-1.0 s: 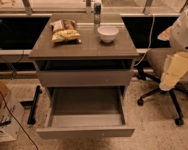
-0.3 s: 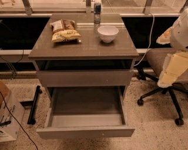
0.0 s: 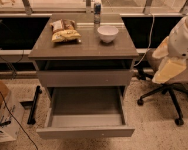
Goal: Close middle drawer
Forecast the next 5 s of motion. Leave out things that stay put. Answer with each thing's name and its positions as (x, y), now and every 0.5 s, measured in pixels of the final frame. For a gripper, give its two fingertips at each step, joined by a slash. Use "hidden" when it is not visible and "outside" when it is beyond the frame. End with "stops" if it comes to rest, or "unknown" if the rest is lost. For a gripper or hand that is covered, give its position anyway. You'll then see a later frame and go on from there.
robot gripper with yellow fingers: (154, 55)/(155, 81) (147, 74)/(148, 83) (143, 83)/(144, 87) (138, 90)/(139, 94) (132, 97)/(135, 102) (132, 99)/(133, 103) (130, 102)/(131, 107) (126, 110)/(127, 115) (123, 119)/(124, 123) (121, 125)/(123, 130) (119, 127)/(121, 131)

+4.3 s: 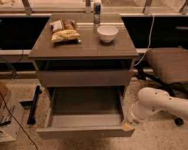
grey middle drawer: (86, 113) (86, 112) (86, 111) (86, 110) (86, 110) (87, 105) (87, 101) (86, 97) (86, 92) (86, 91) (86, 89)
robot gripper with yellow fingers: (122, 125)/(123, 129) (120, 126)/(121, 131) (118, 128)/(120, 132) (117, 129)/(118, 133) (116, 128)/(117, 132) (114, 123)/(116, 127) (113, 120)/(114, 123) (111, 116)/(113, 119) (110, 110)/(112, 112) (110, 103)/(111, 106) (110, 99)/(108, 109)

